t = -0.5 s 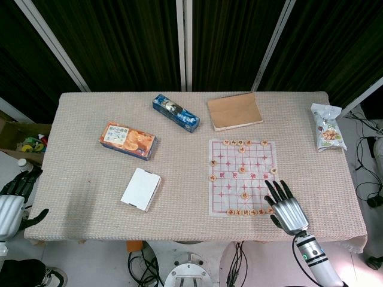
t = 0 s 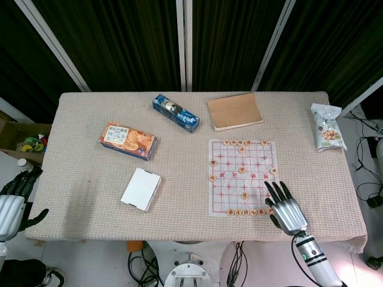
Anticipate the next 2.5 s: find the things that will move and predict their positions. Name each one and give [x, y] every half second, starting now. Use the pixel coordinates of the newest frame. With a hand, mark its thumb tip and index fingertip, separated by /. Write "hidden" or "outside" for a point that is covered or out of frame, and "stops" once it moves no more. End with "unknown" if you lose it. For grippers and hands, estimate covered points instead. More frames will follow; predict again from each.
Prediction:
round wooden Chinese chess piece: [270, 211] [270, 209] [279, 199] [280, 196] stops
right robot hand: [271, 215]/[267, 201] [271, 213]/[268, 203] [279, 204]/[278, 193] [281, 201]/[277, 188] [287, 202]/[282, 179] [297, 204]/[295, 174]

